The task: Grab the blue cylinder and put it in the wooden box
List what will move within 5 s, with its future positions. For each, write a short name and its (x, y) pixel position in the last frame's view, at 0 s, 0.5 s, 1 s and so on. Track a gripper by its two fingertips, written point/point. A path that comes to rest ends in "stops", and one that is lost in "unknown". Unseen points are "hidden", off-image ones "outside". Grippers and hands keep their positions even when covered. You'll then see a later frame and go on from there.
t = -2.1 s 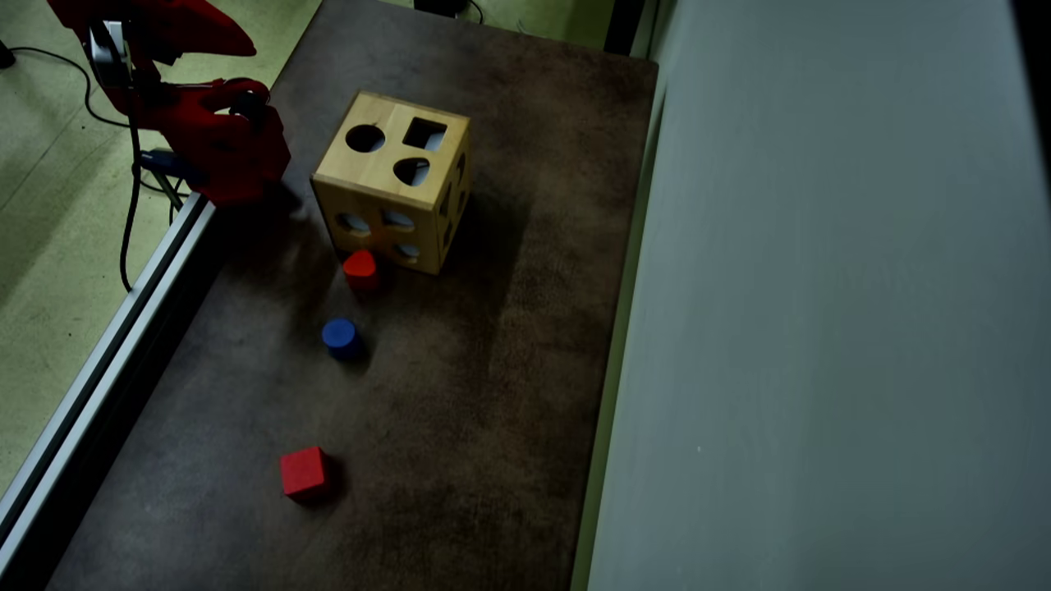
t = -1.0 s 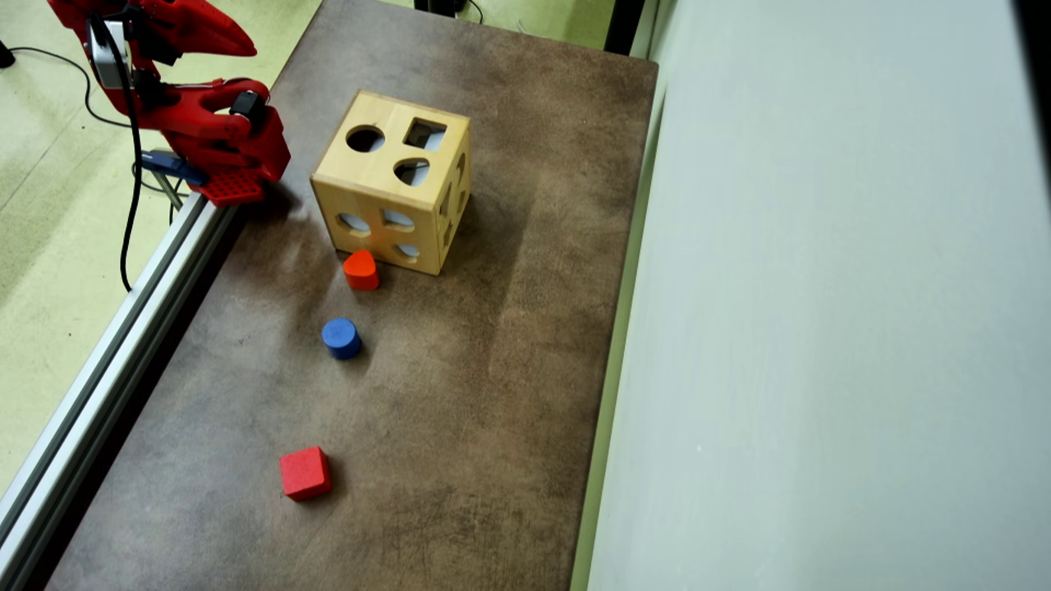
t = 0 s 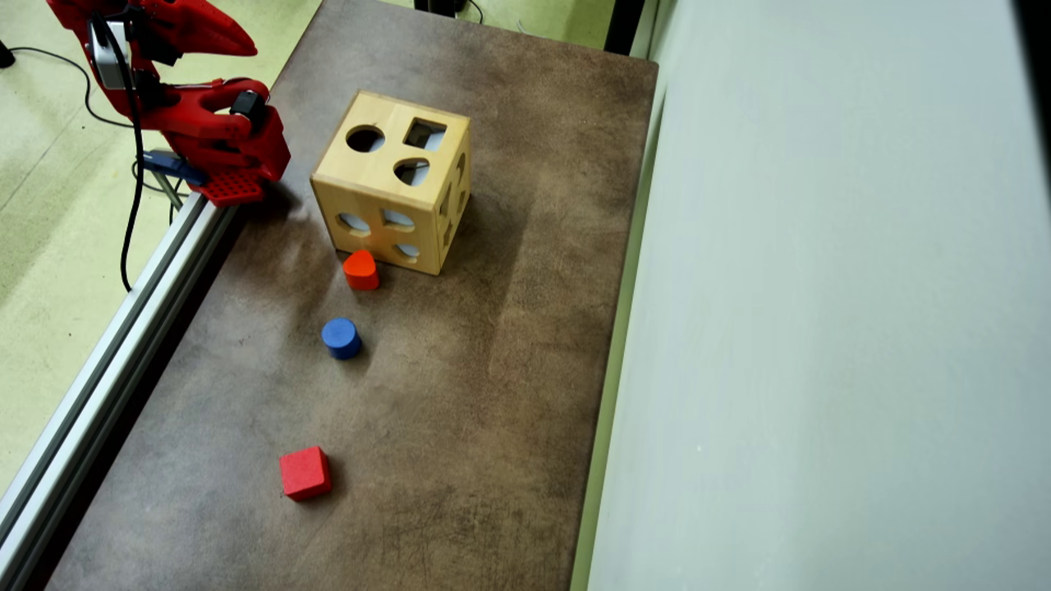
gripper: (263, 50)/(263, 51) (267, 34)/(266, 42) (305, 58)/(299, 64) (308, 136)/(300, 136) (266, 234)/(260, 229) (281, 287)/(272, 280) (295, 296)/(277, 283) (312, 324)/(293, 310) (329, 319)/(303, 302) (335, 330)/(309, 313) (333, 331)/(308, 313)

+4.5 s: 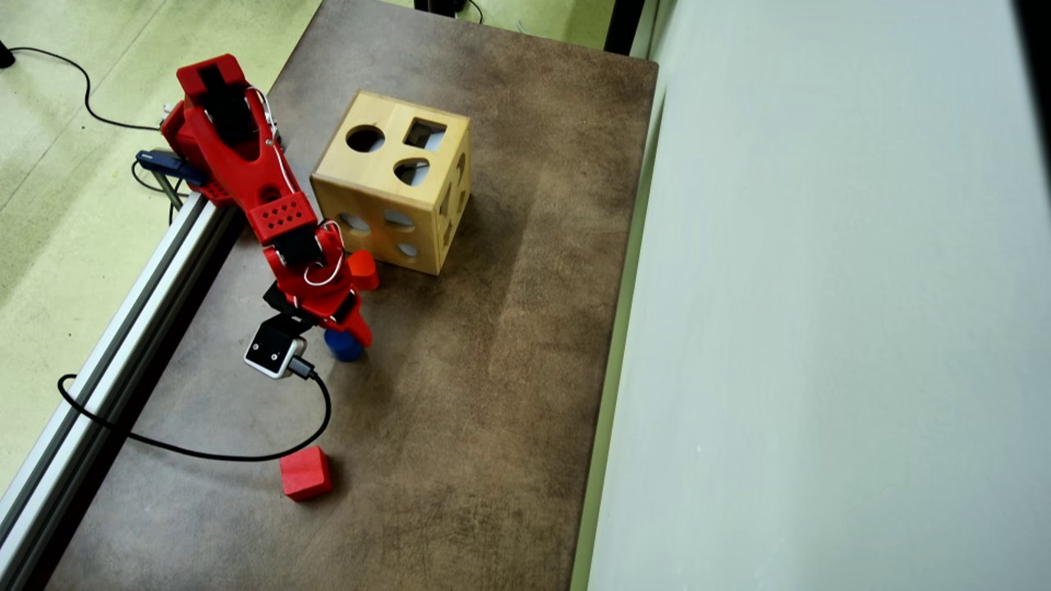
blue cylinder: (343, 340) (342, 339) (341, 339) (340, 338) (340, 338) (340, 338) (350, 295) (363, 241) (371, 183) (371, 143) (363, 136)
gripper: (335, 330)/(309, 313) (333, 331)/(308, 313) (333, 331)/(310, 315) (333, 331)/(313, 317) (333, 331)/(313, 318) (333, 331)/(314, 318) (327, 312)/(307, 300) (340, 257)/(319, 250) (374, 170)/(351, 168) (361, 128)/(337, 127) (352, 133)/(328, 129)

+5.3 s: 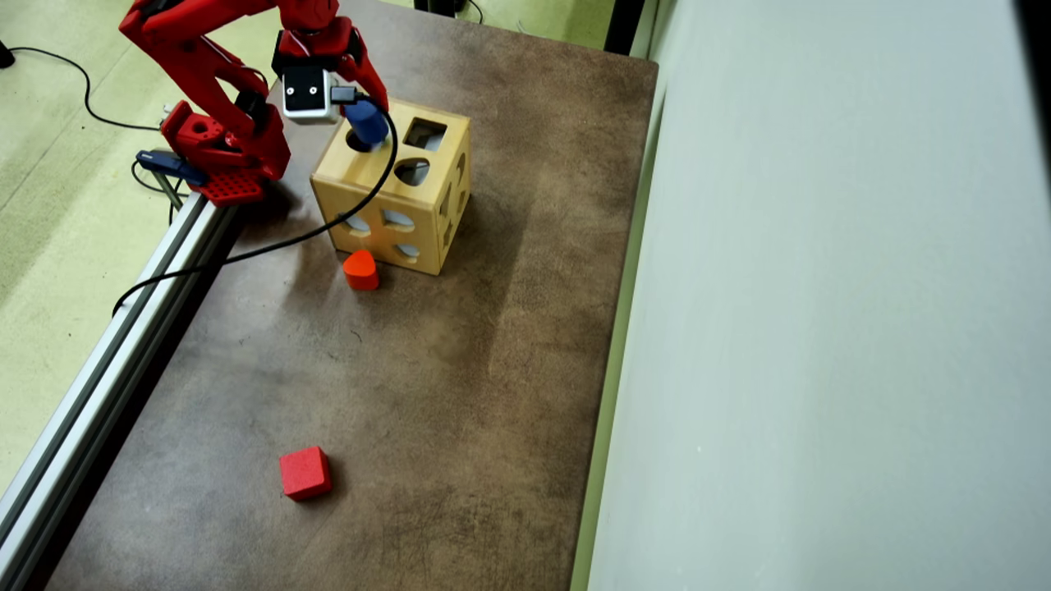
gripper: (358, 118)/(333, 117) (357, 116)/(333, 116) (352, 117)/(327, 117) (349, 126)/(324, 124) (349, 123)/(324, 121) (349, 123)/(324, 121) (349, 123)/(312, 120) (339, 70)/(312, 84) (291, 32)/(279, 58) (255, 16)/(254, 44) (248, 26)/(248, 29)

